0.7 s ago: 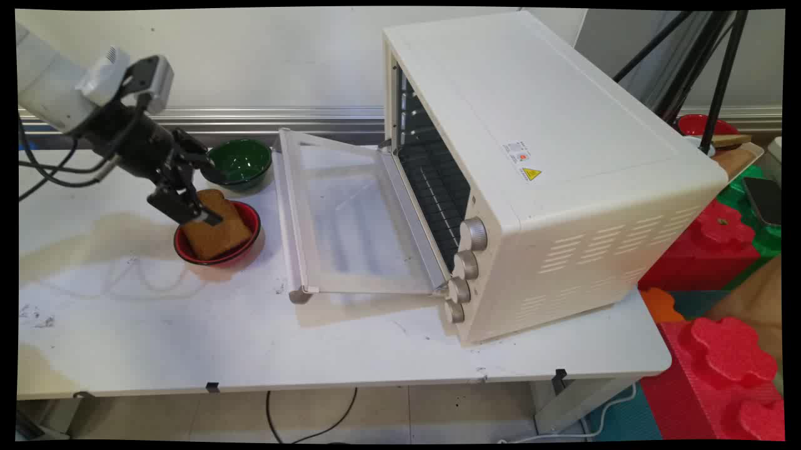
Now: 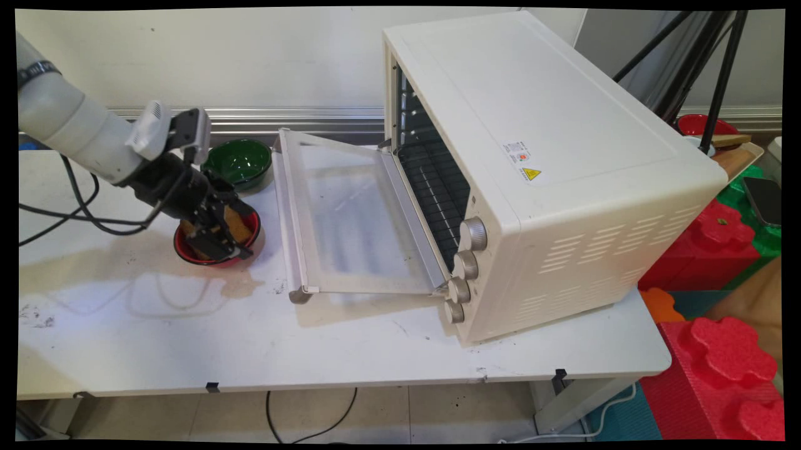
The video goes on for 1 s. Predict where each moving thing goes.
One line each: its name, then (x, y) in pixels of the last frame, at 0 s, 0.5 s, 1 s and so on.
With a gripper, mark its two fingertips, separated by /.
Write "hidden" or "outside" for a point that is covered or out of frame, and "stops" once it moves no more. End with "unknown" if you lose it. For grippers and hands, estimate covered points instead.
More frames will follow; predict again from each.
black robot gripper: (250, 255)/(252, 212) (265, 257)/(265, 225) (282, 249)/(280, 239)

